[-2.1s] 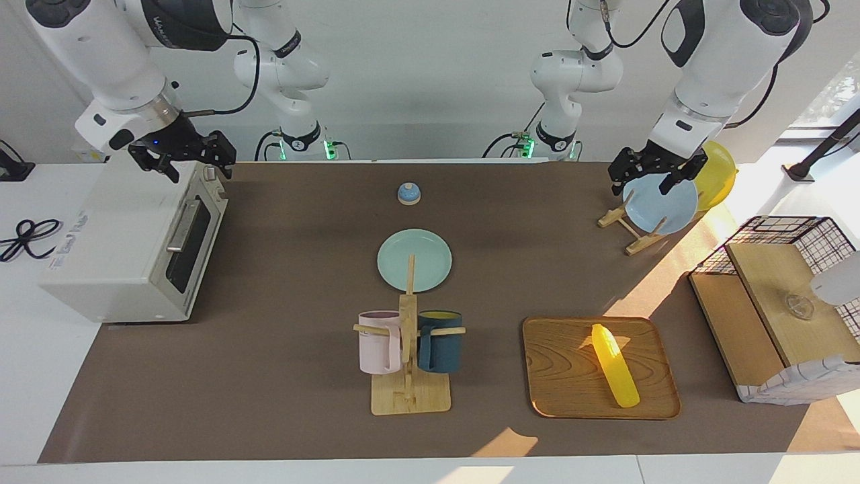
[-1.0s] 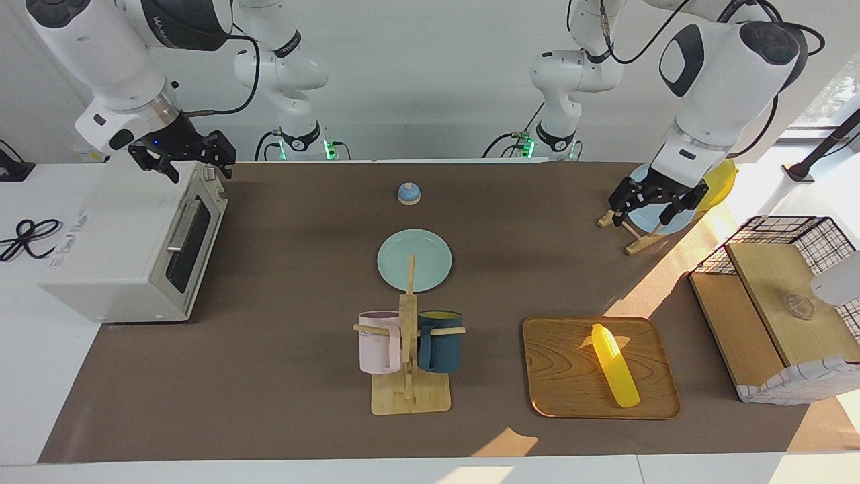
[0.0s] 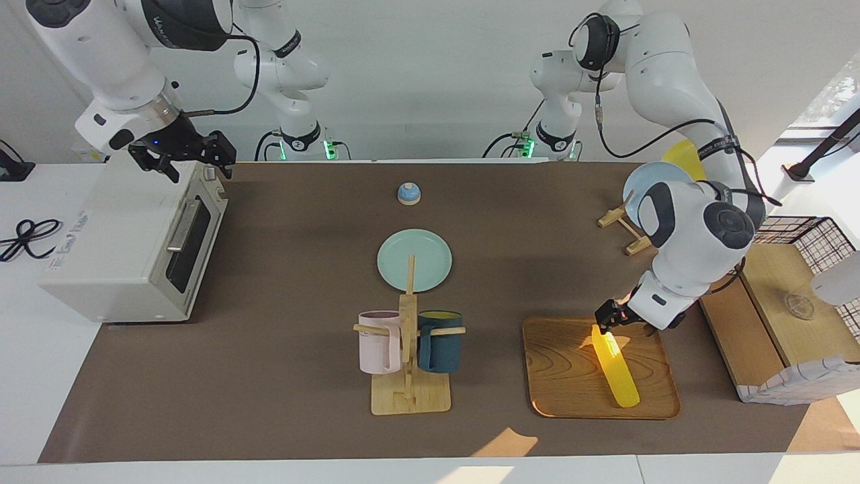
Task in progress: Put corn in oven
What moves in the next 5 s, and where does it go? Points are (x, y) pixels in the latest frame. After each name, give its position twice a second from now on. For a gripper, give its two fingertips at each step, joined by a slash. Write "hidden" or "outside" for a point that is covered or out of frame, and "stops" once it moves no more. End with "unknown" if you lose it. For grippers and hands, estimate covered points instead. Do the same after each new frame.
yellow corn cob: (615, 366) (615, 366) (615, 365) (612, 342) (566, 283) (477, 246) (423, 245) (416, 259) stops
oven door with glass window: (195, 241) (195, 241) (195, 241) (195, 241) (195, 241) (195, 241) (195, 241) (197, 241) (213, 246) (230, 258) (234, 265)
robot's left gripper: (605, 344)/(646, 345) (600, 363)/(640, 364) (598, 363)/(632, 365) (603, 356)/(626, 357) (561, 269)/(584, 271) (458, 239)/(479, 240) (406, 247)/(425, 250) (405, 256)/(424, 258) (423, 250)/(460, 251) (537, 253)/(578, 251) (606, 214)/(649, 211)
robot's right gripper: (178, 178)/(227, 175) (178, 178)/(227, 175) (178, 178)/(227, 175) (178, 178)/(227, 175) (194, 186)/(224, 184) (202, 209)/(202, 209) (181, 217)/(181, 217) (188, 219)/(188, 219) (238, 237)/(239, 238) (265, 257)/(265, 257) (278, 267)/(278, 267)

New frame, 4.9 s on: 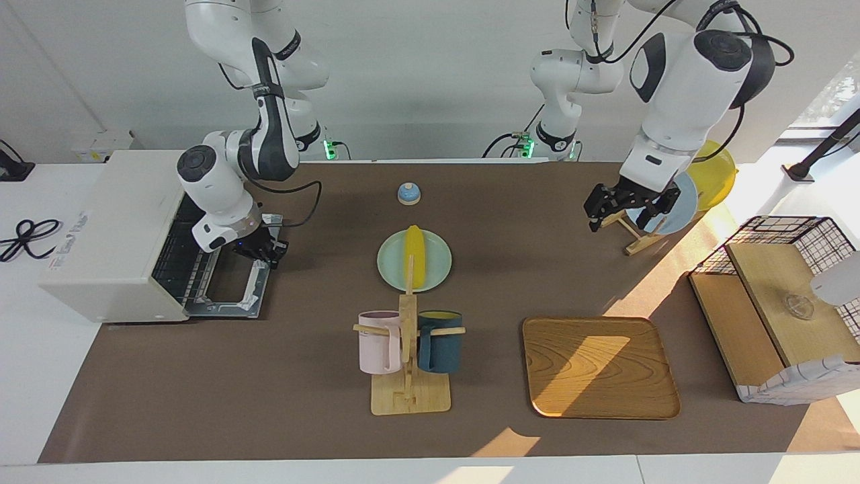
yellow corn cob: (414, 257) (414, 257) (416, 257) (415, 257) (415, 257) (415, 258) (376, 261) (306, 260) (245, 251) (202, 245) (173, 249)
pale green plate: (414, 259) (414, 259) (414, 259) (414, 259) (414, 259) (414, 259) (382, 259) (318, 257) (258, 251) (214, 246) (182, 248)
robot's left gripper: (596, 228)/(639, 225) (604, 195)/(647, 192) (598, 193)/(642, 194) (599, 192)/(643, 193) (595, 201)/(639, 202) (595, 201)/(639, 202) (606, 199)/(650, 200) stops
robot's right gripper: (274, 267)/(274, 267) (315, 269)/(315, 269) (415, 265)/(419, 265) (443, 280)/(465, 281) (439, 272)/(456, 272) (440, 271)/(450, 272) (429, 258)/(430, 258) (358, 257)/(359, 258) (284, 245)/(285, 245) (242, 240)/(243, 240) (218, 246)/(219, 246)

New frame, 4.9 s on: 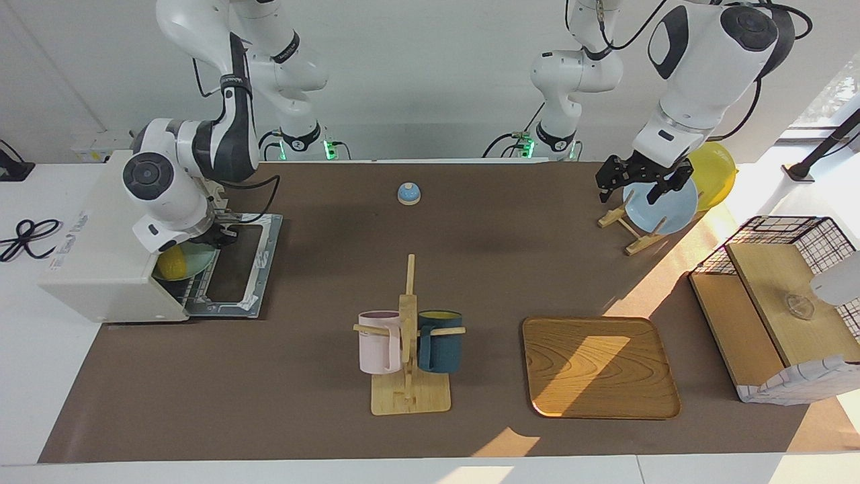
yellow corn cob: (171, 250) (190, 245) (193, 242) (193, 242) (193, 242) (188, 240) (177, 240) hidden hidden hidden hidden
oven door with glass window: (234, 265) (234, 265) (234, 265) (234, 265) (233, 264) (229, 260) (214, 250) (200, 242) stops
robot's right gripper: (217, 245)/(218, 245) (216, 246)/(233, 247) (265, 253)/(275, 254) (285, 263)/(285, 263) (281, 261)/(281, 261) (274, 260)/(274, 260) (246, 236)/(246, 236) (190, 218)/(190, 218) (215, 201)/(225, 200) (209, 207)/(252, 204) (200, 197)/(248, 195)

